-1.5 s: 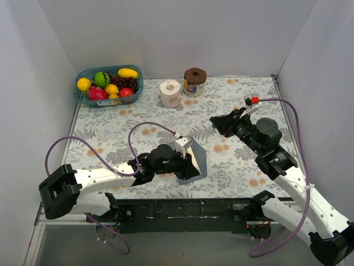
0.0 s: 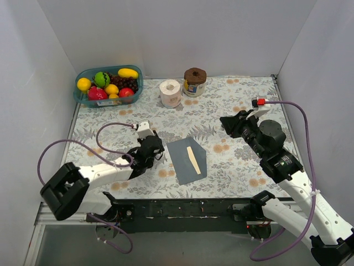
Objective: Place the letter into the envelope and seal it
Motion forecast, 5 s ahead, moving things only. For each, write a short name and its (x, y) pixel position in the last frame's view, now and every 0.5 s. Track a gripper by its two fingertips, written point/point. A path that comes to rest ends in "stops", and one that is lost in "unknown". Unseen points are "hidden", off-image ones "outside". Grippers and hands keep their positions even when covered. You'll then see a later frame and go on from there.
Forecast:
green and white glue stick: (223, 123) (220, 127) (217, 132) (217, 133) (217, 134) (217, 135) (215, 137) (214, 139) (216, 144) (217, 146) (219, 147)
robot's left gripper: (156, 140)/(160, 139) (147, 141)/(150, 140) (142, 141)/(151, 136) (141, 133)/(158, 125) (137, 111)/(154, 102) (134, 112)/(150, 103) (131, 112)/(147, 102) (133, 138)/(143, 126) (137, 138)/(145, 126) (139, 145)/(143, 134) (138, 145)/(140, 135)
robot's right gripper: (222, 117)/(225, 117) (219, 123)/(222, 122) (215, 126)/(218, 125) (215, 126)/(219, 125) (216, 127)/(219, 126) (216, 128)/(219, 127) (211, 132)/(214, 132) (212, 132)/(215, 131) (214, 139)/(218, 139) (215, 141)/(218, 141) (217, 140)/(220, 140)

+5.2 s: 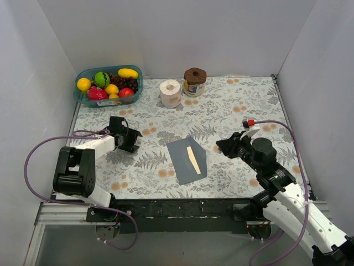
robot's left gripper: (138, 146)/(141, 136) (140, 144)/(142, 136) (140, 144)/(142, 137) (140, 144)/(142, 138) (141, 143)/(142, 140) (135, 129)/(138, 127) (146, 131)/(149, 130) (149, 141)/(153, 140) (149, 141)/(152, 140) (147, 143)/(152, 140) (142, 145)/(156, 139)

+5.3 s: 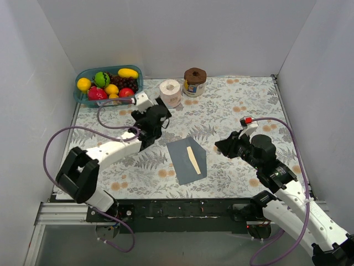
green and white glue stick: (218, 148) (218, 148) (214, 150) (207, 153) (205, 152) (205, 153) (207, 153) (209, 152) (209, 152) hidden (213, 145)
robot's left gripper: (147, 116)/(163, 108) (134, 115)/(147, 103) (150, 116)/(164, 107) (178, 117)/(181, 119) (194, 130)/(200, 134) (204, 133)/(215, 138) (201, 135)/(213, 141) (202, 136)/(214, 142) (203, 137)/(214, 143) (207, 148)/(215, 154) (200, 146)/(209, 152)
robot's right gripper: (216, 142)/(219, 142) (216, 142)/(219, 142) (212, 144)/(215, 143) (202, 152)/(204, 149) (200, 151)/(201, 148) (200, 151)/(202, 148) (202, 151)/(204, 148) (204, 148)/(206, 146) (204, 149)/(206, 146) (207, 147)/(209, 145) (211, 141)/(213, 140)

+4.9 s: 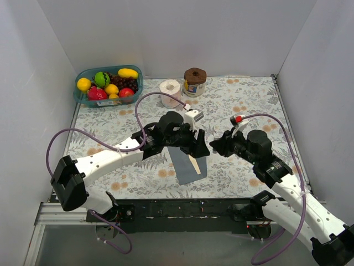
green and white glue stick: (213, 145) hidden hidden hidden hidden hidden (208, 131) (207, 130) hidden hidden hidden
robot's left gripper: (201, 147)/(210, 153) (201, 139)/(211, 145) (199, 139)/(209, 145) (200, 140)/(210, 146) (206, 143)/(210, 145) (207, 142)/(210, 143) (205, 138)/(208, 140) stops
robot's right gripper: (210, 142)/(213, 141) (206, 138)/(208, 137) (205, 137)/(207, 136) (203, 136)/(205, 136) (202, 135)/(204, 134) (202, 134)/(205, 133) (203, 132)/(206, 131) stops

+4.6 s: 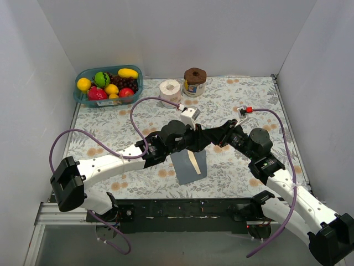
green and white glue stick: hidden hidden (205, 129) (205, 133) (205, 140) (206, 143) stops
robot's left gripper: (206, 138)/(209, 139) (205, 137)/(208, 138) (203, 136)/(206, 137) (198, 136)/(215, 143) (191, 113)/(206, 120) (199, 127)/(212, 130) (205, 130)/(212, 132) (208, 131)/(211, 132) (209, 133)/(211, 135) (213, 141)/(214, 147) (208, 128)/(217, 133)
robot's right gripper: (202, 131)/(204, 130) (201, 131)/(204, 130) (202, 130)/(202, 130) (203, 131)/(204, 131) (204, 141)/(204, 141) (205, 140)/(205, 139) (206, 139)/(206, 138) (206, 138)/(207, 138) (206, 140)/(207, 140) (205, 147)/(205, 147) (205, 139)/(206, 138)

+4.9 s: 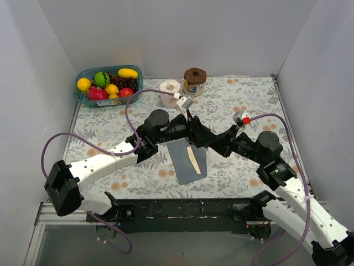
green and white glue stick: (206, 144) (207, 142) (208, 141) (208, 141) (208, 141) (207, 142) (207, 141) hidden (206, 141) (202, 140) (202, 136)
robot's left gripper: (210, 130)/(219, 137) (205, 127)/(213, 129) (208, 130)/(214, 132) (208, 129)/(214, 130) (211, 128)/(215, 130) (210, 130)/(214, 131) (210, 129)/(213, 130) (209, 128)/(213, 130) (209, 128)/(213, 129) (204, 128)/(207, 130) (197, 120)/(208, 130)

